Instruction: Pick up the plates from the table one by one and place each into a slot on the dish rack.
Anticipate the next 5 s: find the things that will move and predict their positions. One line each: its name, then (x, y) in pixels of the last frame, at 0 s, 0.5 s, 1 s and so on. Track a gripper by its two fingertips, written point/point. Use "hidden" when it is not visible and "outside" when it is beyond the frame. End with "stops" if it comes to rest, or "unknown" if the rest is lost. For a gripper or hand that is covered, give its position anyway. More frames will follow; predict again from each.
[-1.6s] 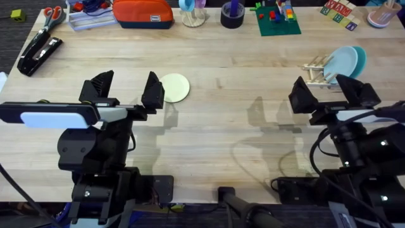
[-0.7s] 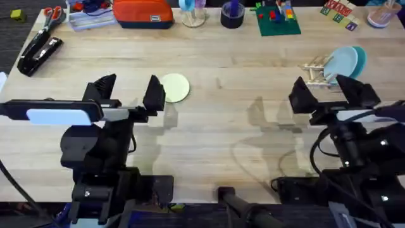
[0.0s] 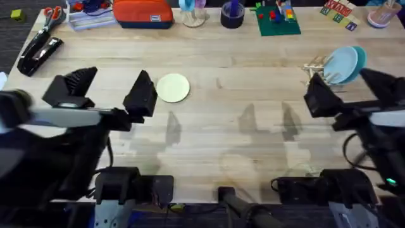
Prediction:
robot's left gripper: (95, 68)/(139, 70) (91, 47)/(140, 51) (91, 27)/(139, 24) (99, 26)/(144, 21) (109, 32)/(141, 28) (124, 32)/(125, 32) (131, 27)/(132, 27) (137, 30)/(137, 30) (153, 50)/(153, 50) (157, 65)/(157, 65) (161, 70)/(161, 70)
robot's right gripper: (318, 75)/(361, 72) (343, 60)/(396, 52) (345, 37)/(397, 29) (331, 34)/(377, 29) (331, 29)/(377, 24) (332, 25)/(378, 20) stops

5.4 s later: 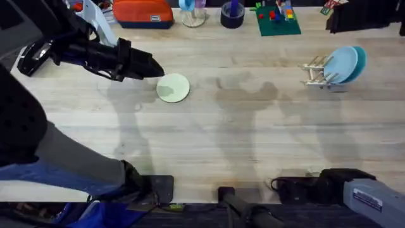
robot's left gripper: (162, 71)/(162, 71) (161, 74)/(161, 74) (161, 73)/(161, 73) (162, 76)/(163, 76) (164, 81)/(164, 81) (165, 85)/(165, 85) stops
robot's right gripper: (332, 25)/(378, 19) (332, 25)/(378, 19) (332, 25)/(378, 19) (332, 25)/(378, 19) (332, 25)/(378, 19) (332, 25)/(378, 19) (332, 25)/(378, 19) (325, 24)/(366, 20) (304, 27)/(337, 31) (277, 37)/(302, 47) (236, 47)/(261, 54)

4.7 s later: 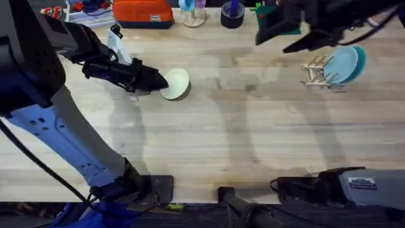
robot's left gripper: (166, 84)/(166, 84) (166, 84)/(166, 84) (166, 84)/(166, 84) (166, 84)/(166, 84) (166, 84)/(166, 84) (166, 84)/(166, 84) (166, 84)/(166, 84) (166, 84)/(166, 84) (165, 83)/(165, 83) (164, 82)/(164, 82) (158, 75)/(158, 75)
robot's right gripper: (259, 42)/(285, 49) (223, 55)/(248, 61) (199, 60)/(224, 67) (186, 67)/(210, 76) (175, 74)/(199, 82) (170, 74)/(193, 83) (164, 76)/(188, 84) (171, 79)/(183, 83) (179, 78)/(179, 79) (177, 78)/(177, 78) (176, 79)/(176, 79)

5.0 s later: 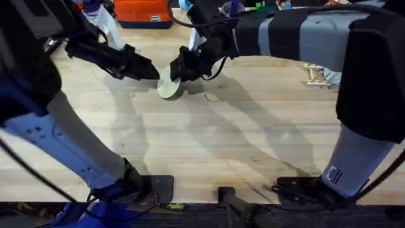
pale yellow plate: (170, 82) (180, 72) (196, 56) (227, 36) (271, 21) (298, 24) (317, 30) (335, 37) (352, 41) (363, 38) (365, 36)
robot's left gripper: (158, 75)/(158, 75) (140, 61)/(140, 61) (117, 58)/(117, 58) (112, 62)/(114, 62) (95, 63)/(133, 64) stops
robot's right gripper: (176, 79)/(176, 79) (183, 72)/(183, 72) (195, 42)/(195, 42) (232, 28)/(232, 28) (280, 15)/(280, 15) (309, 14)/(309, 14) (343, 21)/(343, 21) (362, 32)/(362, 32) (366, 31)/(366, 31) (390, 32)/(390, 32) (383, 29)/(383, 29)

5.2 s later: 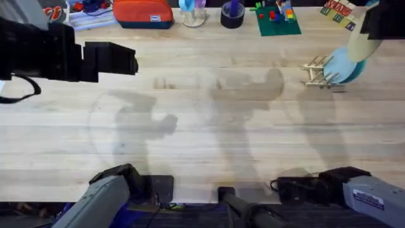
pale yellow plate: (365, 35) (363, 36) (360, 36) (357, 42) (350, 46) (346, 50) (341, 54) (336, 58) (332, 62) (327, 64) (323, 67)
robot's right gripper: (380, 28)/(380, 28) (371, 32)/(371, 32) (374, 32)/(374, 32) (369, 39)/(369, 39) (361, 42)/(361, 42) (356, 43)/(356, 43) (351, 47)/(352, 47) (344, 52)/(345, 52) (339, 56)/(339, 56) (334, 58)/(334, 58) (330, 61)/(330, 61)

